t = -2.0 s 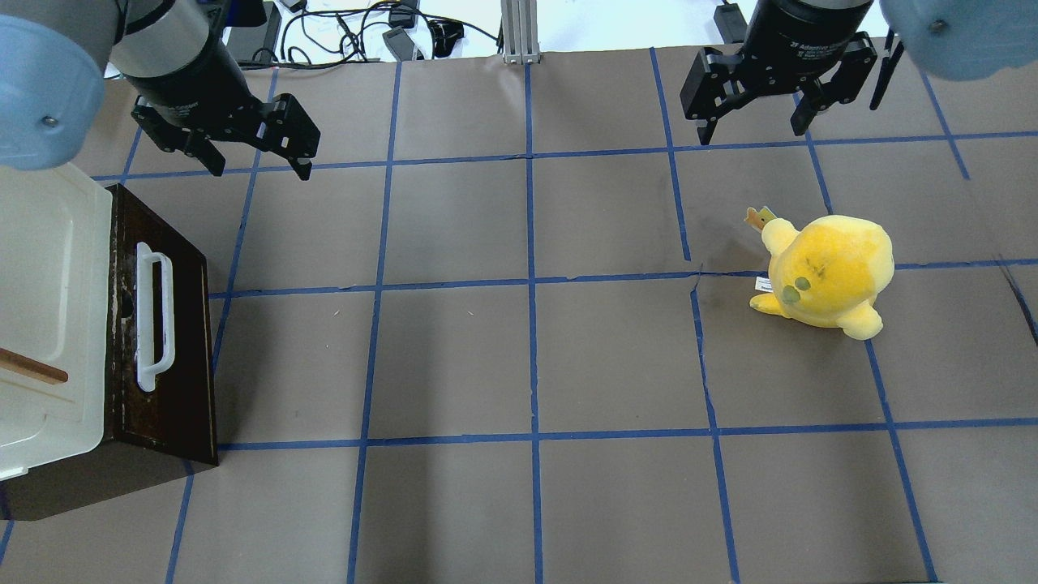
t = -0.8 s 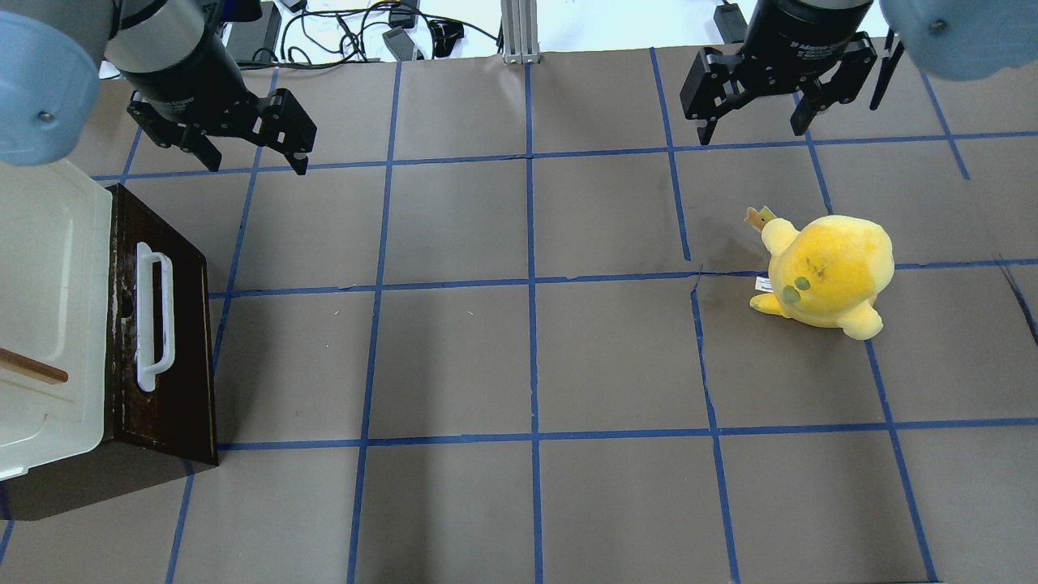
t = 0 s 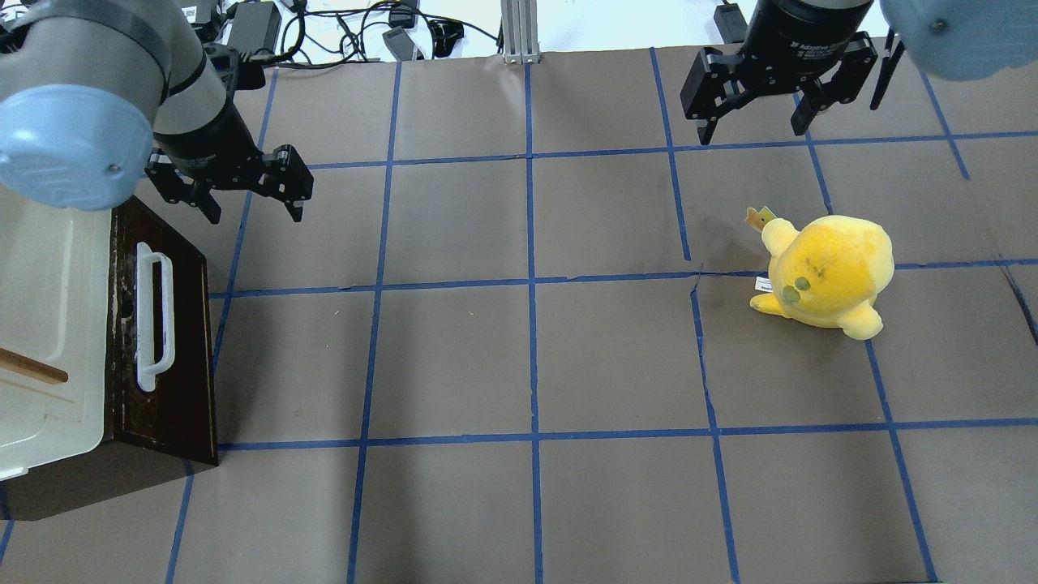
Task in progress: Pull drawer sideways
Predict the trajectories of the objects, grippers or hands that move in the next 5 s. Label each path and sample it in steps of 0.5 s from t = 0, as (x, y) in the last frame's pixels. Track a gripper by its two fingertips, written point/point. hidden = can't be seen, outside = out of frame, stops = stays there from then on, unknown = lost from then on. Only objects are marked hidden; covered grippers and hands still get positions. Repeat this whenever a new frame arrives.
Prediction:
robot's left gripper: (224, 213)/(298, 211) (194, 258)/(269, 256) (178, 275)/(252, 275) (164, 281)/(232, 285) (163, 284)/(229, 289) (163, 287)/(224, 292) (160, 293)/(221, 299) (159, 301)/(220, 307) (162, 304)/(218, 310) (157, 303)/(212, 309) (156, 309)/(206, 314)

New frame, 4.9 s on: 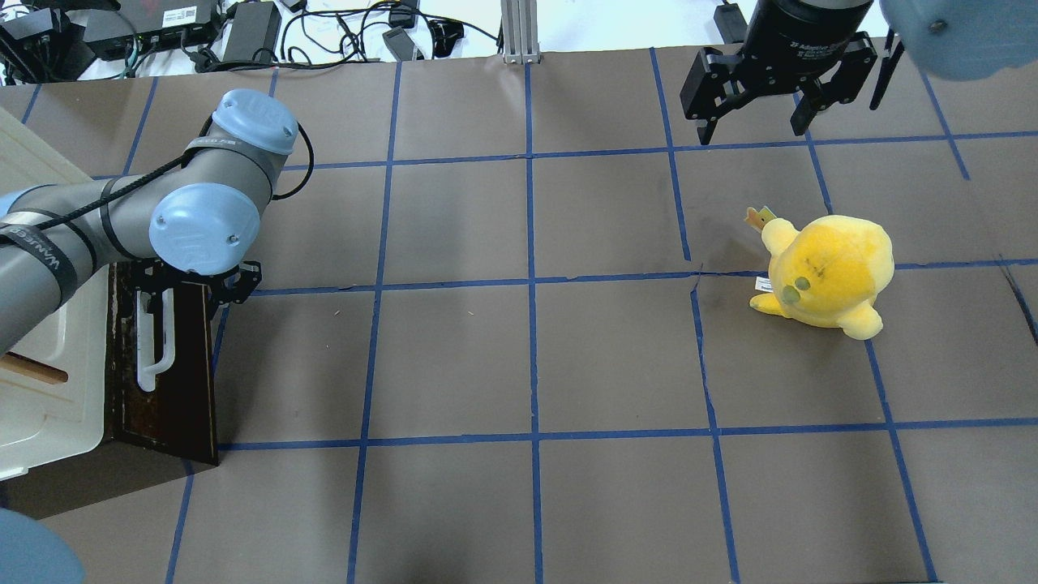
wooden drawer with white handle: (88, 331) (88, 331) (88, 331) (88, 331) (88, 331) (88, 331) (88, 331) (88, 331) (95, 325) (107, 321) (109, 321)
robot's left gripper: (155, 309)/(207, 314) (153, 309)/(188, 313) (145, 308)/(180, 312) (148, 306)/(185, 310) (153, 300)/(190, 304) (158, 300)/(184, 303) (159, 301)/(177, 303) (162, 301)/(175, 303) (168, 293)/(181, 295) (181, 288)/(194, 290) (186, 287)/(198, 289)

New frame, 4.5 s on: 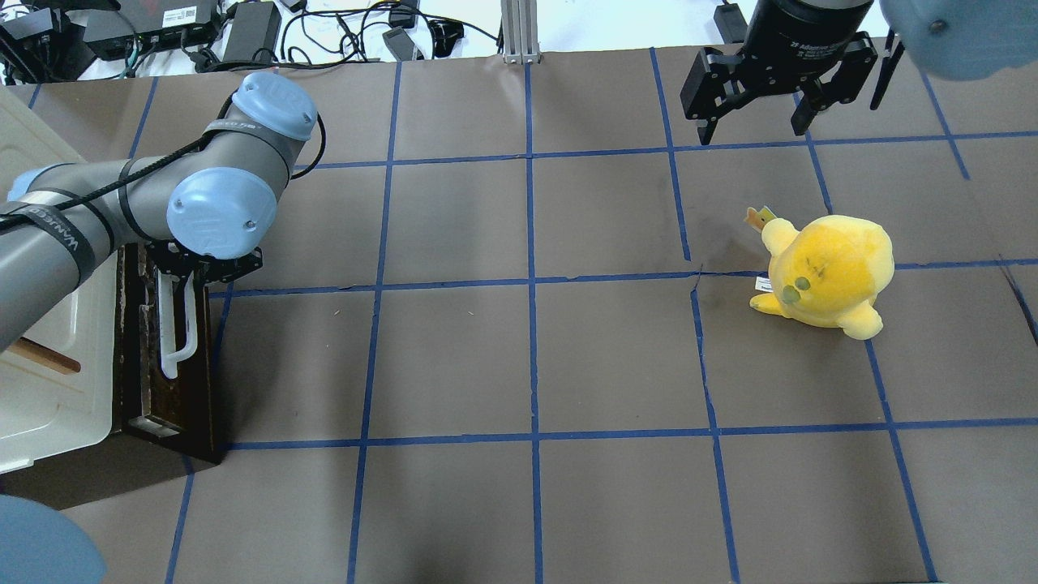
robot's left gripper: (181, 288)/(193, 290) (186, 287)/(198, 289) (187, 287)/(200, 289) (186, 287)/(199, 288) (186, 289)/(198, 290) (188, 291)/(201, 293) (190, 291)/(202, 292) (193, 290)/(205, 291) (191, 280)/(203, 282) (191, 280)/(203, 282) (200, 282)/(213, 284)

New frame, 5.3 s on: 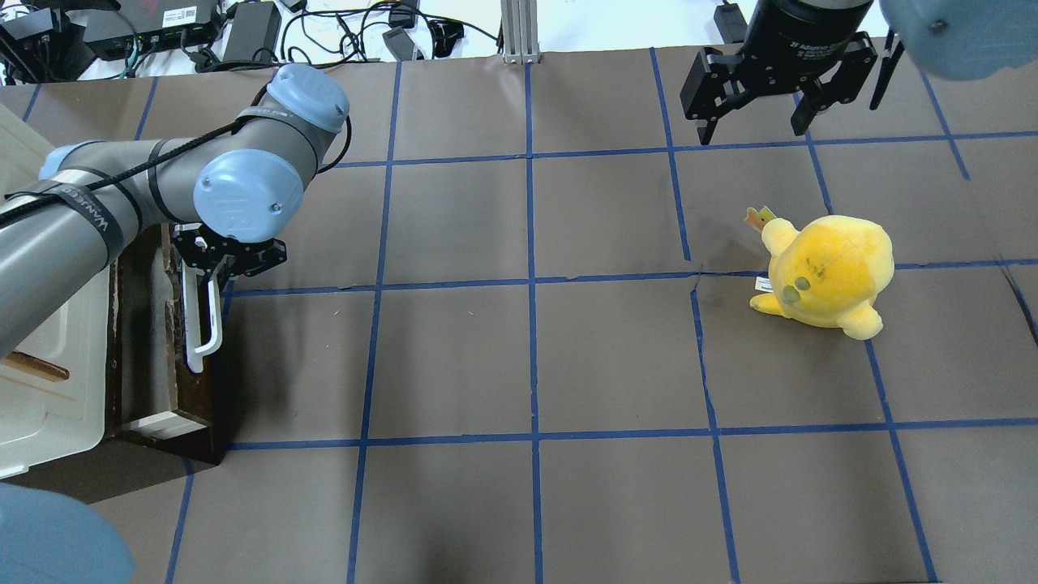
wooden drawer with white handle: (130, 318) (144, 317) (158, 316) (170, 314) (183, 312) stops
robot's left gripper: (209, 283)/(221, 285) (222, 284)/(235, 286) (234, 282)/(245, 284) (246, 278)/(258, 279) (258, 275)/(269, 276) (267, 276)/(278, 276) (258, 269)/(289, 271) (260, 228)/(334, 226) (265, 189)/(348, 185) (228, 165)/(311, 169) (220, 182)/(303, 194)

